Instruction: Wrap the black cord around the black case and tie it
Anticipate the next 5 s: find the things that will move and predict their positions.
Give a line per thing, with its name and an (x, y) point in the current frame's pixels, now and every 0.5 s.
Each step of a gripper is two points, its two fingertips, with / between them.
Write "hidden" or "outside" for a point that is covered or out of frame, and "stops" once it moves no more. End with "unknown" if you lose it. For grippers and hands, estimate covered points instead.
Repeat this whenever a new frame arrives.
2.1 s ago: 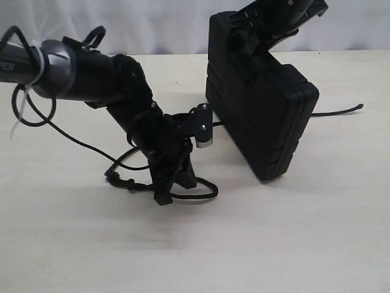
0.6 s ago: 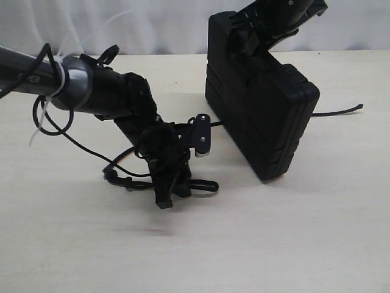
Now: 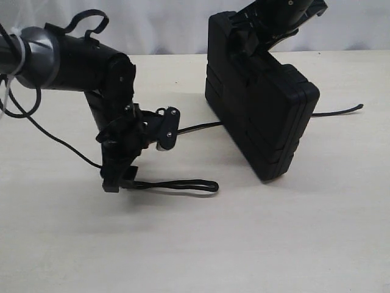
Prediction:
black cord: (195, 148) (195, 148) (208, 137) (222, 110) (238, 103) (254, 96) (264, 92) (266, 92) (264, 94) stops
robot's left gripper: (136, 156)/(127, 187) (127, 174)/(122, 194) (133, 178)/(132, 184) (146, 119)/(148, 124) (166, 105)/(168, 111) (202, 84)/(205, 91) (227, 72)/(230, 80) (248, 66)/(250, 75) (246, 57)/(253, 92) (231, 71)/(238, 103) (221, 83)/(221, 84)

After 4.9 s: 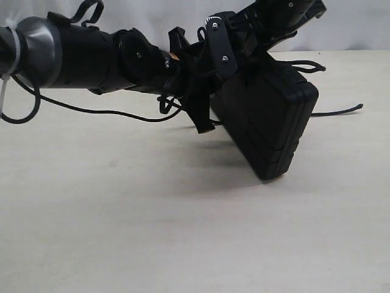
black plastic case: (258, 101) (258, 101) (258, 101) (258, 101) (256, 101) (255, 101) (255, 101) (254, 101) (237, 125) (226, 149) (226, 149)
black cord: (261, 93) (266, 93) (266, 92) (263, 91) (265, 91) (264, 92) (263, 94) (263, 94) (263, 118) (265, 137) (265, 137)
robot's left gripper: (221, 86)/(222, 88) (249, 75)/(249, 76) (248, 52)/(255, 85) (220, 65)/(231, 101) (209, 89)/(215, 114) (215, 76)/(216, 77) (232, 75)/(233, 76) (235, 58)/(248, 88) (103, 36)/(125, 51) (117, 44)/(136, 61) (236, 137)/(234, 167)
robot's right gripper: (243, 58)/(256, 55) (244, 58)/(256, 56) (243, 58)/(255, 56) (243, 59)/(255, 56) (237, 59)/(249, 57) (236, 59)/(248, 57) (236, 58)/(248, 56) (236, 59)/(248, 57) (193, 97)/(208, 94) (210, 94)/(242, 82) (321, 78)/(354, 79)

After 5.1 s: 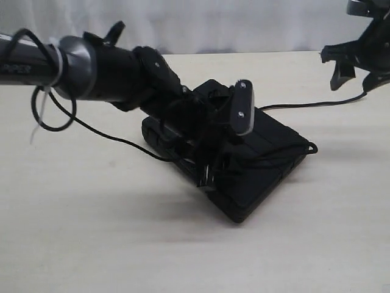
black cord: (265, 137) (264, 134) (262, 131) (260, 126) (257, 113) (257, 113) (256, 113) (255, 112) (253, 110) (253, 103) (255, 107)
robot's left gripper: (242, 144)/(240, 174) (236, 139)/(236, 146) (230, 131)/(230, 138) (228, 124)/(228, 131) (224, 110)/(226, 116) (224, 110)/(226, 116) (224, 110)/(226, 116) (224, 112)/(226, 118) (221, 106)/(224, 112) (219, 102)/(222, 107) (221, 106)/(225, 111)
robot's right gripper: (331, 86)/(363, 88) (320, 100)/(344, 110) (313, 96)/(323, 105) (313, 96)/(314, 97) (301, 54)/(303, 55) (339, 79)/(359, 91) (325, 76)/(339, 84) (329, 80)/(331, 81) (310, 57)/(312, 57) outside outside

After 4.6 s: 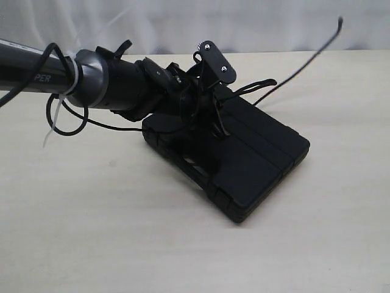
black plastic case: (226, 149) (226, 149) (226, 149) (226, 149) (202, 149) (169, 148) stops
black cord: (254, 101) (255, 109) (256, 112) (256, 113) (251, 123) (244, 138) (243, 139) (241, 142) (240, 144) (223, 141) (215, 133)
robot's left gripper: (219, 102)/(223, 107) (221, 106)/(225, 111) (224, 111)/(233, 124) (222, 90)/(240, 118) (153, 131)/(153, 131) (145, 128)/(145, 128) (163, 124)/(163, 124) (164, 125)/(164, 125) (164, 123)/(164, 123) (166, 135)/(166, 135) (177, 122)/(174, 148)
robot's right gripper: outside (336, 49)/(357, 62) (282, 76)/(284, 77) (313, 122)/(315, 122) (272, 153)/(273, 153) (239, 142)/(241, 141) (326, 155)/(344, 143) (313, 157)/(328, 144) (318, 168)/(319, 166) (255, 158)/(257, 158) (263, 132)/(265, 133)

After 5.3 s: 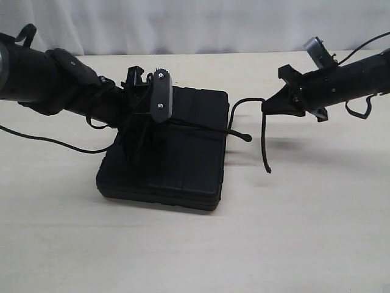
black cord: (211, 129) (207, 120) (228, 129) (240, 133) (240, 130) (239, 128) (239, 128) (234, 127) (232, 126) (228, 125) (225, 124)
robot's left gripper: (166, 113)/(165, 141) (165, 130)/(165, 130) (165, 129)/(165, 130) (149, 97)/(149, 97) (174, 117)/(174, 117) (177, 129)/(177, 129) (181, 112)/(181, 112) (169, 104)/(171, 117) (169, 121)/(169, 122) (181, 119)/(181, 119) (173, 94)/(178, 120)
robot's right gripper: (261, 111)/(263, 113) (251, 72)/(252, 74) (245, 56)/(246, 57) (274, 88)/(280, 93) (301, 124)/(322, 126) (307, 137)/(326, 129) (309, 152)/(322, 144) (291, 146)/(293, 145) (283, 138)/(284, 137) (263, 131)/(265, 130) (268, 121)/(270, 121)

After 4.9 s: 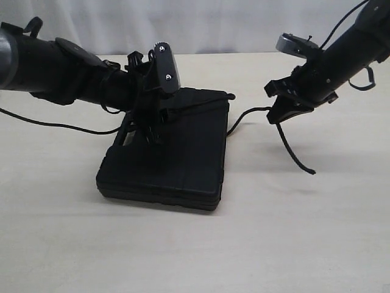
black cord: (225, 124) (225, 124) (222, 119) (222, 116) (222, 113) (222, 119) (221, 129) (214, 129) (207, 126) (213, 124) (218, 121)
robot's left gripper: (173, 95)/(178, 120) (173, 108)/(177, 129) (190, 143)/(190, 143) (179, 94)/(182, 113) (174, 100)/(177, 118) (191, 132)/(190, 134) (195, 148)/(194, 150) (195, 147)/(195, 150) (198, 132)/(198, 134) (195, 112)/(196, 114) (195, 112)/(196, 114)
robot's right gripper: (268, 121)/(270, 121) (267, 121)/(269, 121) (255, 101)/(257, 102) (258, 87)/(260, 87) (258, 87)/(260, 87) (258, 87)/(260, 87) (252, 83)/(254, 83) (241, 76)/(243, 76) (224, 87)/(226, 87) (229, 104)/(234, 105) (235, 105)/(252, 102)

